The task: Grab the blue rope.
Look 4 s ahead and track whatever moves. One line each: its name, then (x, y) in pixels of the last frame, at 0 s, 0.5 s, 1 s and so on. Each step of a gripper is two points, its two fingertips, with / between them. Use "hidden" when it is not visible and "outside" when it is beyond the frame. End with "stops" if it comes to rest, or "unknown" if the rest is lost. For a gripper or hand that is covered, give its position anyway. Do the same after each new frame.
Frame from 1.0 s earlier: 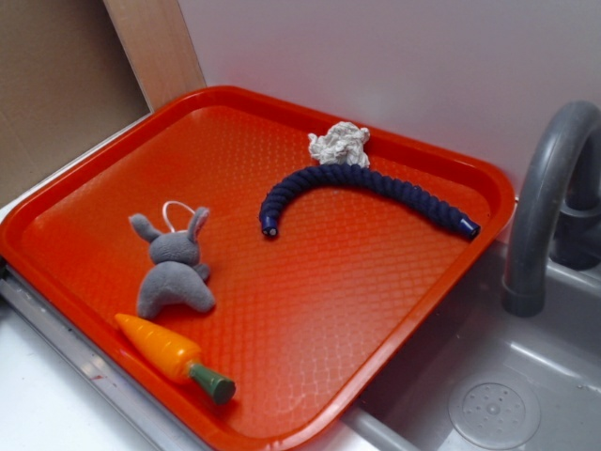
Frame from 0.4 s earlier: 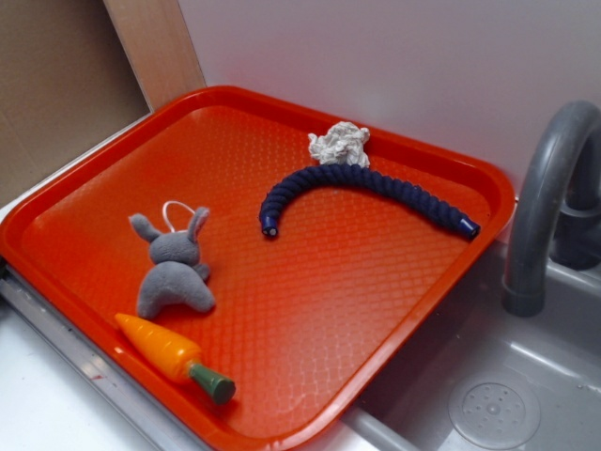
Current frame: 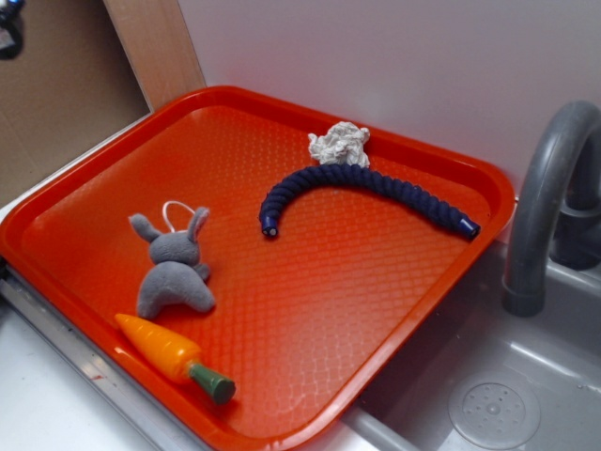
blue rope: (361, 185) (361, 185) (361, 185) (361, 185) (361, 185) (352, 179) (307, 151) (262, 123) (62, 42)
robot's right gripper: (23, 1)/(26, 44) (173, 9)/(154, 63) (315, 75)/(288, 128) (391, 135)/(363, 188) (419, 166)/(389, 211) (418, 171)/(396, 200) (402, 181)/(388, 198) (312, 100)/(309, 117) outside

